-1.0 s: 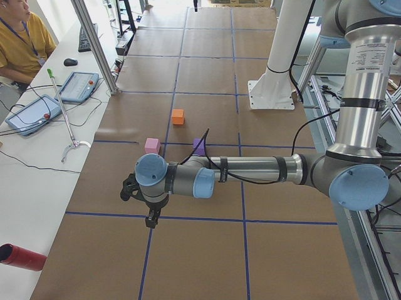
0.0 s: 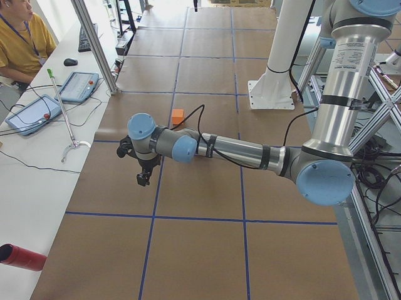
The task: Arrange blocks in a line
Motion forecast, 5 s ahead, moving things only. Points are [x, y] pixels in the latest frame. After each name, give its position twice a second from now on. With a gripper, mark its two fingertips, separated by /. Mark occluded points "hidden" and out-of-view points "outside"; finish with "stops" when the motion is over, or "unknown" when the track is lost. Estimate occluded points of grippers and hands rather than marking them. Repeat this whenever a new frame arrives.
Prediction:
orange block: [178, 117] [178, 117] [178, 117] [178, 117] [175, 120] [173, 123] [173, 131] [175, 144] stops
left black gripper: [142, 186]/[146, 183] [153, 161]/[156, 159] [164, 137]/[166, 134] [173, 117]/[174, 114] [172, 121]/[173, 117] [171, 126]/[172, 120] [171, 135]/[173, 130] [173, 149]/[175, 143] [163, 168]/[165, 164] [151, 189]/[154, 185] [138, 210]/[143, 207]

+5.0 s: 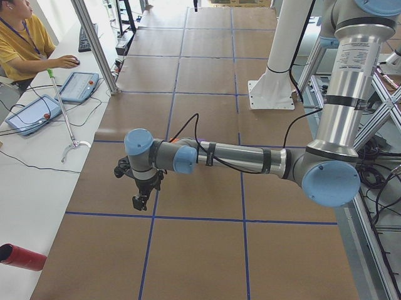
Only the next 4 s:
left black gripper: [138, 210]/[143, 207] [141, 217]/[145, 213] [143, 224]/[147, 220] [145, 230]/[148, 225] stops

